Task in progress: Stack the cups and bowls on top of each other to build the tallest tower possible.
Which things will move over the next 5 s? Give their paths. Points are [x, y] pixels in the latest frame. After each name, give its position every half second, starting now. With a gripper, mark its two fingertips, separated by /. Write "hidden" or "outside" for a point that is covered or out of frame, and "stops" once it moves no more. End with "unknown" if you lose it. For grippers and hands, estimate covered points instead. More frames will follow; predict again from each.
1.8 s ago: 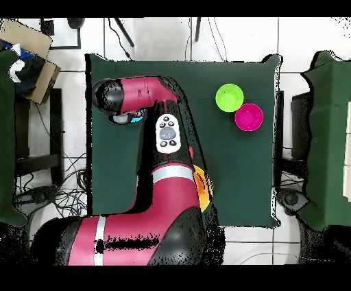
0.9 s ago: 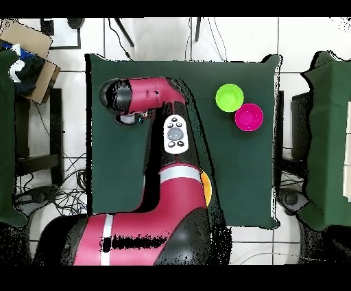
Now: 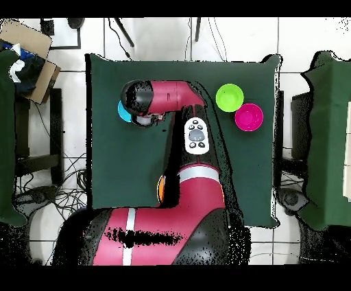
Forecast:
gripper: [148, 116]/[158, 117] [140, 111]/[151, 113] [129, 104]/[140, 104] [123, 91]/[134, 92] [120, 97]/[131, 98] [120, 98]/[130, 98] [118, 96]/[128, 97] [117, 96]/[128, 97] [115, 96]/[126, 97] [113, 98]/[123, 99] [115, 102]/[126, 103]

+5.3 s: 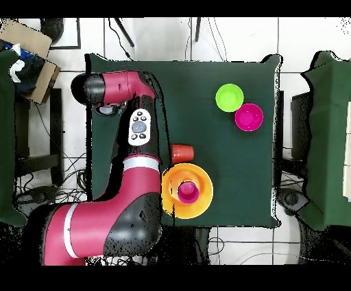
blue bowl: [127, 104] hidden hidden hidden hidden [133, 128] [150, 141] hidden hidden hidden hidden
gripper: [120, 104]/[126, 104] [124, 104]/[124, 104] [124, 104]/[124, 104] [122, 109]/[122, 109] [122, 118]/[122, 118] [127, 123]/[127, 123] [137, 132]/[137, 132] [141, 140]/[141, 140] [150, 146]/[150, 146] [159, 153]/[159, 153] [160, 159]/[160, 159]

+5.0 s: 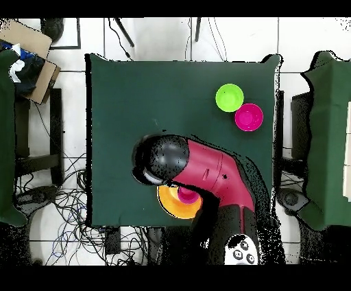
blue bowl: hidden hidden hidden hidden hidden hidden hidden hidden hidden [186, 152] [199, 128]
gripper: [160, 160]/[160, 160] [164, 163]/[164, 163] [170, 165]/[170, 165] [167, 165]/[167, 165] [170, 164]/[170, 164] [174, 163]/[174, 163] [177, 166]/[177, 166] [181, 177]/[181, 177] [181, 178]/[181, 178] [172, 170]/[183, 175] [170, 170]/[182, 175]

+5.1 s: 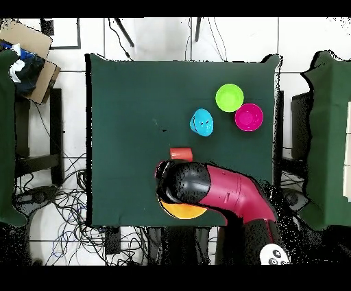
blue bowl: [202, 122] [194, 120] [194, 126] [195, 124] [194, 125] hidden [194, 125] stops
gripper: [170, 170]/[181, 175] [156, 167]/[168, 170] [152, 148]/[163, 151] [154, 139]/[164, 142] [156, 137]/[166, 140] [164, 130]/[174, 133] [166, 121]/[176, 124] [171, 115]/[181, 118] [179, 117]/[189, 120] [182, 120]/[191, 122] [179, 119]/[189, 122]

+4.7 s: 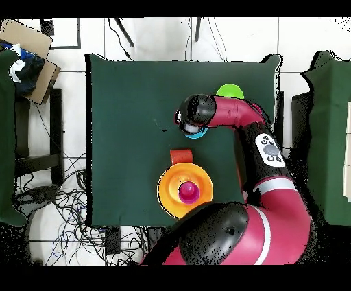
blue bowl: [195, 125] [198, 125] [196, 125] [195, 125] [195, 127] [193, 140] [192, 148] hidden hidden hidden hidden
gripper: [181, 120]/[191, 122] [178, 120]/[187, 122] [182, 120]/[182, 120] [183, 118]/[183, 118] [182, 125]/[182, 125] [179, 137]/[179, 137] [179, 145]/[179, 145] [178, 154]/[178, 154] [176, 167]/[176, 167] [175, 179]/[175, 179] [175, 181]/[175, 181]

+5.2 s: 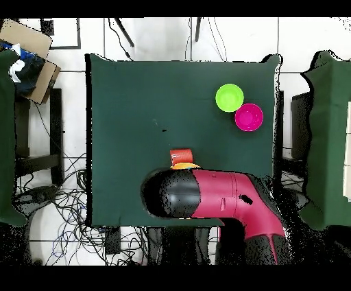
blue bowl: hidden [192, 187] [194, 193] [194, 196] [195, 196] [196, 198] [196, 199] [196, 197] [195, 195] hidden [172, 169]
gripper: [176, 182]/[176, 182] [176, 186]/[176, 186] [176, 191]/[176, 191] [176, 194]/[176, 194] [177, 194]/[177, 194] [178, 197]/[178, 197] [179, 198]/[179, 198] [175, 198]/[182, 199] [168, 198]/[180, 200] [159, 195]/[170, 196] [150, 178]/[161, 178]

